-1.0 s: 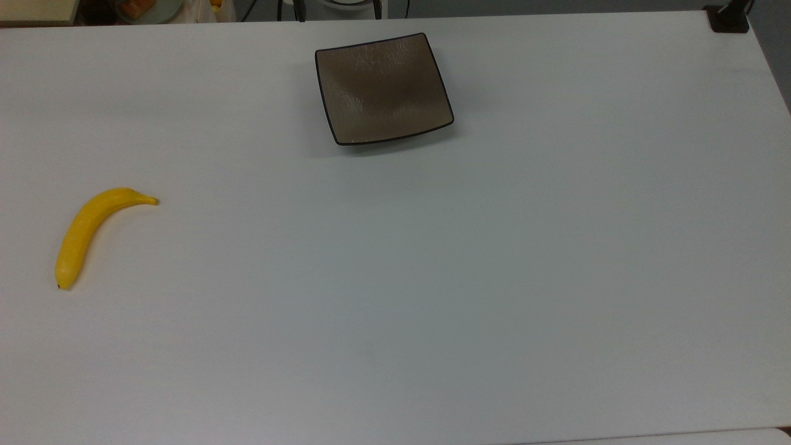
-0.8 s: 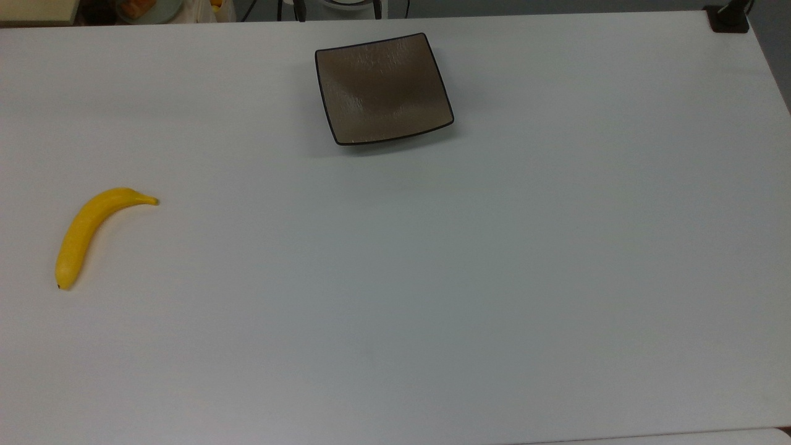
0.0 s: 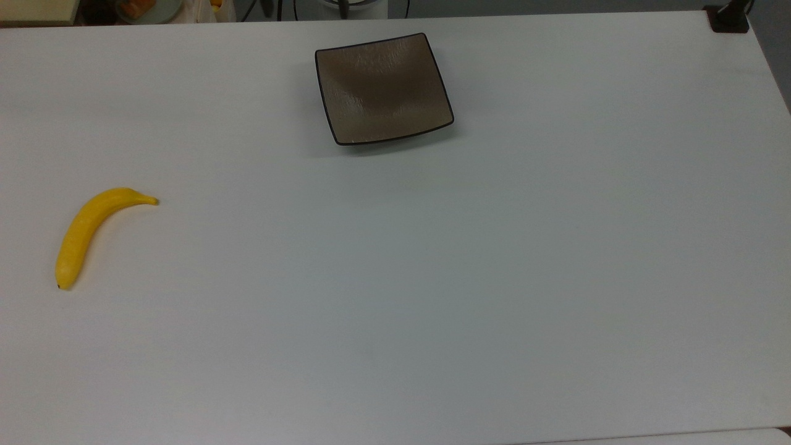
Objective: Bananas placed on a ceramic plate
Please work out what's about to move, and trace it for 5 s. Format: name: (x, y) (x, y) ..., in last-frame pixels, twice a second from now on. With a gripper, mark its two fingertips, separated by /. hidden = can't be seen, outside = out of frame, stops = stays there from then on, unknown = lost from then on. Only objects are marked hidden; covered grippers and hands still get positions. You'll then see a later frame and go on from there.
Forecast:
yellow banana: (94, 226) (94, 226) (94, 226) (94, 226) (94, 226) (94, 226) (94, 226) (94, 226) (94, 227) (95, 227) (96, 207)
black two-finger gripper: (268, 17)/(345, 19) (194, 24)/(268, 36) (112, 75)/(176, 99) (75, 120)/(122, 146) (59, 159)/(91, 185) (57, 195)/(86, 219) (70, 208)/(96, 230) (77, 212)/(104, 233) (81, 216)/(104, 233) (81, 218)/(97, 229) (81, 200)/(99, 211)

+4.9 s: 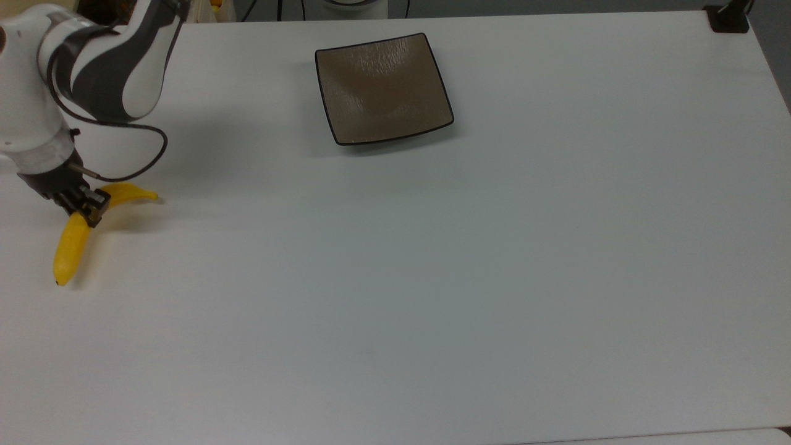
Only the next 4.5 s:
yellow banana: (91, 220) (125, 131) (221, 41) (292, 19) (324, 28) (356, 53) (364, 60) (370, 77) (379, 87) (378, 87)
black two-finger gripper: (78, 213)/(95, 224) (103, 129)/(126, 138) (197, 48)/(224, 49) (272, 30)/(299, 29) (305, 38)/(330, 38) (336, 62)/(359, 64) (345, 68)/(367, 70) (336, 67)/(375, 70) (326, 59)/(385, 62) (325, 41)/(397, 41)

